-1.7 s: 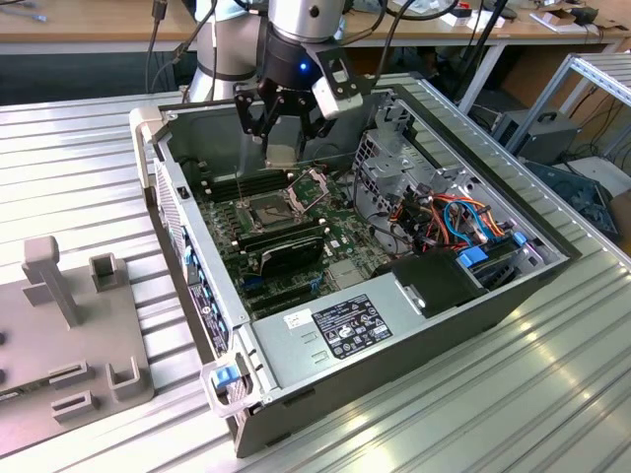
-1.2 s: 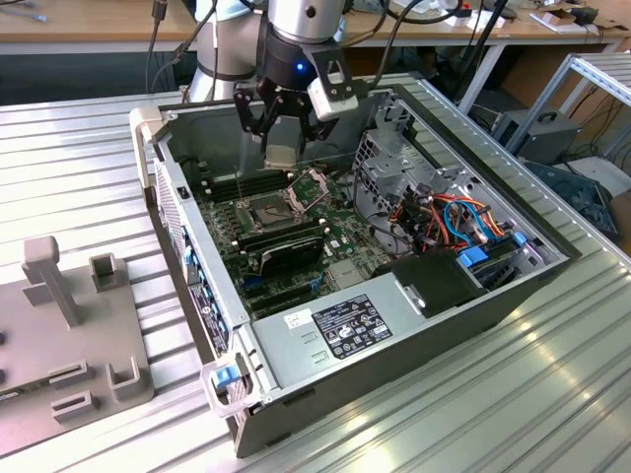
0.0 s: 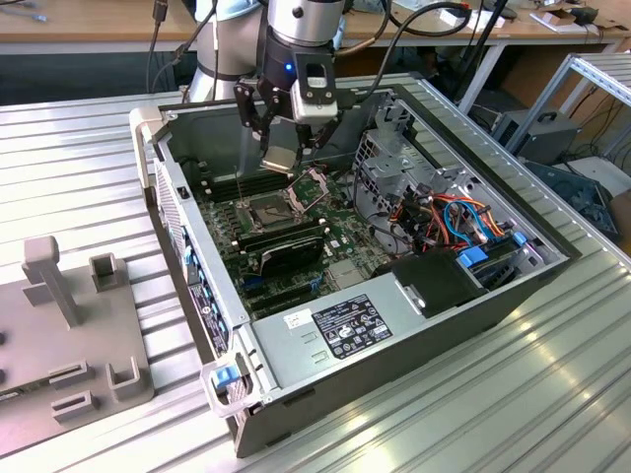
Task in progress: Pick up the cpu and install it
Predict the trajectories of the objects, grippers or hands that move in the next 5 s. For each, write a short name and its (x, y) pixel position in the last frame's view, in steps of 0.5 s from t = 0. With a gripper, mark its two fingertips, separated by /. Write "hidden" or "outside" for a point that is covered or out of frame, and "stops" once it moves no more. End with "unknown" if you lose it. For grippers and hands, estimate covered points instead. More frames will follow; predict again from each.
gripper: (296, 162)/(266, 153) (296, 162)/(266, 153) (295, 164)/(266, 153) (295, 167)/(267, 154) (294, 168)/(268, 154) (293, 171)/(268, 155) (291, 173)/(270, 156) stops

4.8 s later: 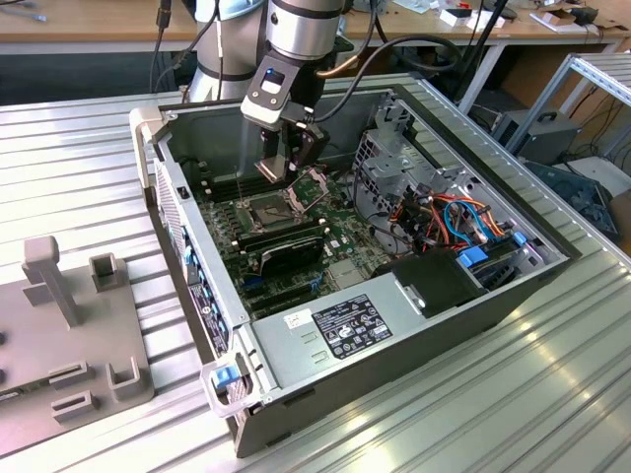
square silver CPU: (273, 169) (273, 169) (272, 169) (272, 169) (272, 169) (272, 170) (272, 172) (272, 175) (271, 178) (271, 186) (270, 194)
gripper: (289, 176)/(271, 158) (289, 176)/(271, 158) (288, 177)/(272, 158) (288, 177)/(272, 158) (288, 177)/(272, 158) (288, 178)/(272, 158) (286, 181)/(273, 161) (284, 184)/(273, 164) (283, 188)/(272, 168) stops

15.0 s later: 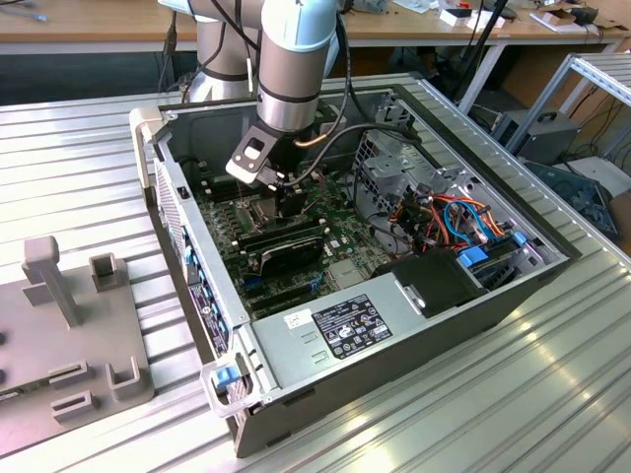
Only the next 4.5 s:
gripper: (281, 220)/(267, 196) (282, 218)/(268, 193) (282, 215)/(268, 191) (283, 211)/(268, 186) (283, 209)/(268, 184) (283, 209)/(268, 184) (283, 208)/(269, 183) (282, 206)/(270, 187) (278, 201)/(273, 193) (276, 197)/(276, 197)

